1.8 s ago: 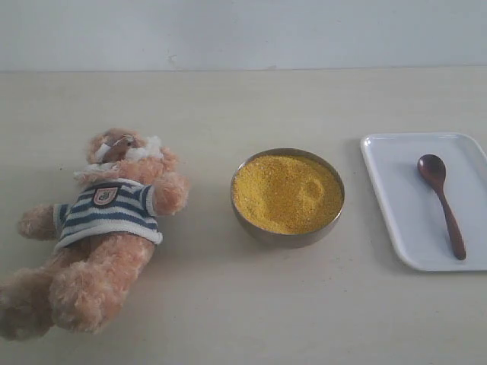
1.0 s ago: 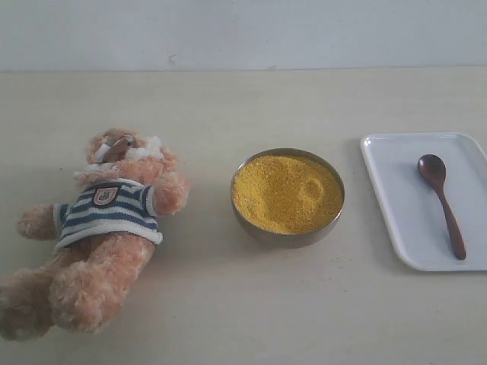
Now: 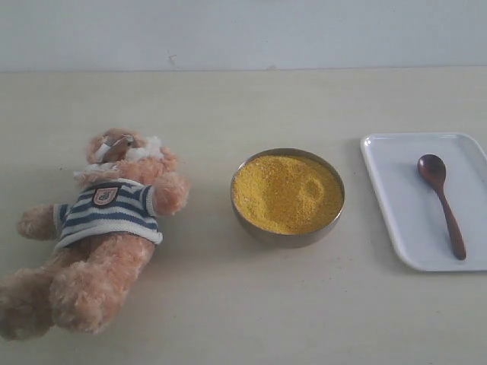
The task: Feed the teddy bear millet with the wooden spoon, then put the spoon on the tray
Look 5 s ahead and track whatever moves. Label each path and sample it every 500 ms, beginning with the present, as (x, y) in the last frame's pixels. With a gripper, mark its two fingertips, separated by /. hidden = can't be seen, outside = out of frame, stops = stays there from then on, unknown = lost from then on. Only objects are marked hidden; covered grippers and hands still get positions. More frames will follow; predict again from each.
wooden spoon: (442, 202) (442, 202) (442, 202) (442, 202) (442, 202) (442, 202) (442, 203) (443, 203) (445, 186) (426, 160) (382, 160)
robot's right gripper: outside outside (438, 216)/(469, 211) (458, 171)/outside (436, 207)/(468, 211) (431, 210)/(462, 214) (431, 209)/(461, 213) (430, 215)/(460, 217) (451, 206)/(458, 207) (416, 165)/(422, 162) (386, 167)/(390, 161)

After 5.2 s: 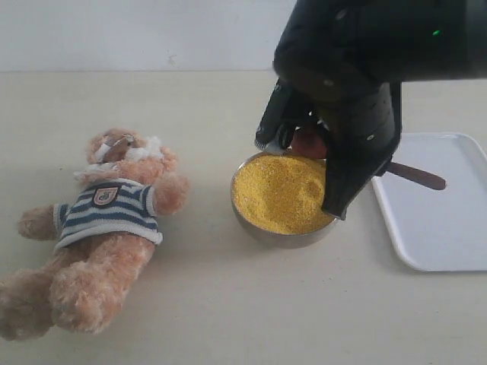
wooden spoon: (365, 160) (361, 167) (361, 170) (360, 182) (360, 178) (358, 178) (351, 187) (344, 196) (347, 192) (359, 176) (361, 175)
robot's right gripper: (374, 171)/(377, 164) (371, 177)/(373, 169) (371, 178)/(373, 171) (369, 191)/(371, 184) (373, 167)/(374, 160) (365, 184)/(366, 177) (355, 195)/(356, 188) (353, 202)/(355, 195) (355, 185)/(356, 177) (369, 181)/(371, 173) (370, 174)/(372, 166)

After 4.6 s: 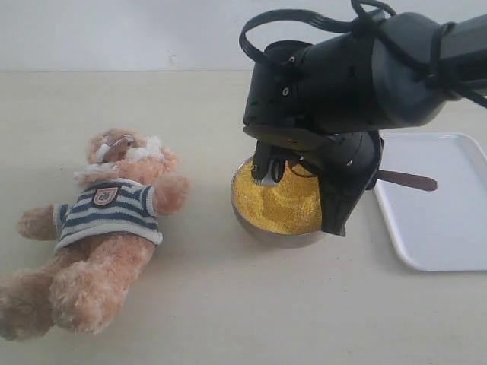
wooden spoon: (361, 173) (361, 175) (360, 178) (359, 184) (356, 194) (355, 199) (355, 194) (362, 170) (358, 191) (357, 184) (355, 178)
robot's right gripper: (369, 181)/(371, 174) (370, 173)/(372, 166) (370, 182)/(371, 175) (368, 191)/(370, 184) (366, 204)/(368, 197) (365, 210)/(367, 203) (365, 204)/(366, 196) (370, 177)/(371, 170) (368, 199)/(369, 192) (363, 198)/(364, 191) (364, 186)/(365, 178)

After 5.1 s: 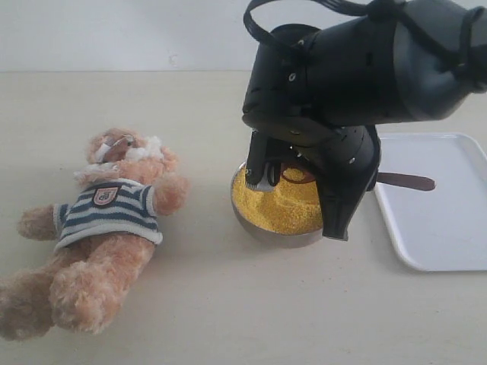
wooden spoon: (355, 176) (354, 176) (350, 184) (344, 195) (339, 205) (350, 211) (339, 206) (325, 199) (328, 198) (331, 197) (333, 196)
robot's right gripper: (364, 184)/(365, 177) (365, 183)/(366, 175) (364, 198)/(364, 190) (351, 210)/(351, 203) (350, 216)/(350, 208) (362, 223)/(363, 215) (351, 213)/(353, 206) (344, 213)/(347, 206) (348, 205)/(352, 200) (338, 211)/(342, 206) (337, 211)/(342, 207)

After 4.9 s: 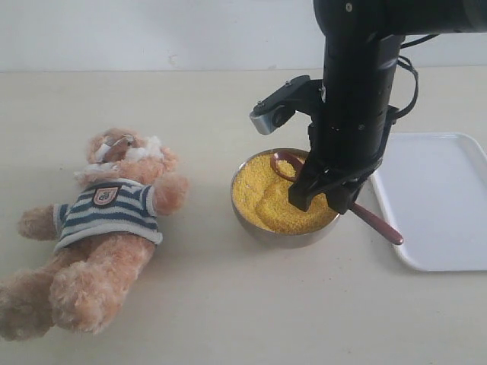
robot's left gripper: outside outside outside outside outside outside outside/(17, 164) (69, 200)/(107, 191) (76, 205)/(117, 189) (45, 232)/(95, 216) (72, 241)/(121, 228)

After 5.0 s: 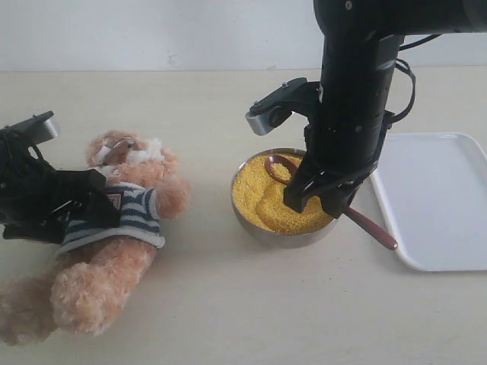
wooden spoon: (327, 199) (327, 199) (326, 199) (304, 173) (267, 161) (262, 167) (261, 182) (250, 189) (239, 195) (218, 201) (197, 206)
teddy bear in striped sweater: (98, 237) (100, 232) (102, 240) (100, 259) (107, 242) (100, 251) (100, 257) (104, 261) (108, 265) stops
robot's left gripper: (72, 241)/(121, 228) (100, 244)/(120, 237) (99, 242)/(115, 238) (91, 258)/(106, 256) (102, 238)/(116, 238) (90, 245)/(105, 245) (91, 255)/(105, 255) (91, 255)/(105, 255) (104, 261)/(118, 263) stops
robot's right gripper: (331, 216)/(336, 211) (331, 216)/(336, 211) (331, 216)/(335, 211) (309, 189)/(313, 184) (275, 176)/(279, 170) (264, 183)/(268, 178) (268, 198)/(272, 193) (253, 220)/(257, 214) (243, 212)/(248, 206) (211, 218)/(216, 213) (198, 224)/(203, 219)

